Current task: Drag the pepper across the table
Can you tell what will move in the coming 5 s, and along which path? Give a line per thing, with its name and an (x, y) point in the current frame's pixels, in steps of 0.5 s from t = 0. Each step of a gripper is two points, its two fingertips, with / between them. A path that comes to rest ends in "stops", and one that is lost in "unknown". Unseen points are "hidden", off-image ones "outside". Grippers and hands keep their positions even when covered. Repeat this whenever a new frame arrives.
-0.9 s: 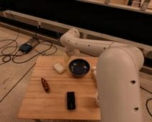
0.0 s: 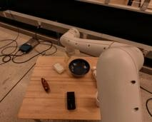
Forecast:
robot's right gripper: (77, 55)/(66, 64) (77, 55)/(66, 64) (77, 55)/(66, 64) (77, 55)/(66, 64) (77, 55)/(66, 64) (70, 57)/(60, 67) (59, 64)/(49, 75) (53, 70)/(43, 81) (52, 73)/(42, 85) (50, 75)/(40, 87) (46, 79)/(42, 85)

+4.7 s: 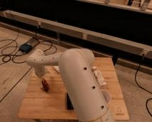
dark red pepper: (45, 84) (44, 83) (44, 81) (43, 80) (39, 77) (34, 77) (31, 77) (27, 79) (22, 82) (18, 83) (18, 84)
robot's right gripper: (48, 77)/(40, 87) (45, 80)/(43, 84) (43, 81)/(42, 81) (39, 79)/(38, 80) (35, 77)/(35, 78) (30, 77)/(30, 77) (25, 77)/(25, 78) (22, 79)/(21, 80) (15, 82)/(14, 85) (13, 80)/(8, 90) (12, 79)/(7, 91)

